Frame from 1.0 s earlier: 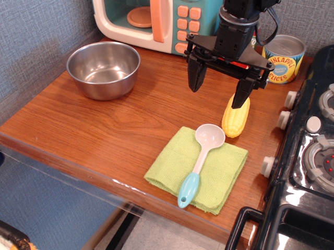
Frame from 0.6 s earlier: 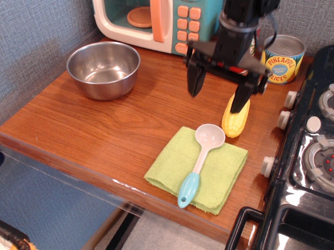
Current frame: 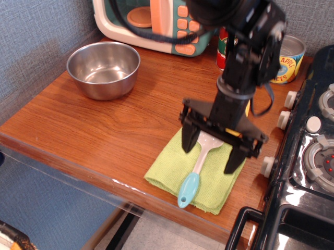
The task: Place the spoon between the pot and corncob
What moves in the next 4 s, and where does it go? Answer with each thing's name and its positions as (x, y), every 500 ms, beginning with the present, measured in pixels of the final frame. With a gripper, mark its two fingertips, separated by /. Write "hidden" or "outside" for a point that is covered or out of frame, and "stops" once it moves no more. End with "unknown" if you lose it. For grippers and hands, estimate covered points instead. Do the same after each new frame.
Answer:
white spoon with blue handle: (200, 161) (200, 161) (199, 161) (196, 160) (197, 135) (198, 85) (189, 82) stops
black robot gripper: (187, 152)/(228, 173) (177, 168)/(218, 189) (174, 171)/(208, 189) (176, 176)/(195, 186) (179, 153)/(196, 160) (182, 103)/(199, 108) (170, 97)/(188, 104) (167, 91)/(190, 102) (163, 85)/(192, 101)

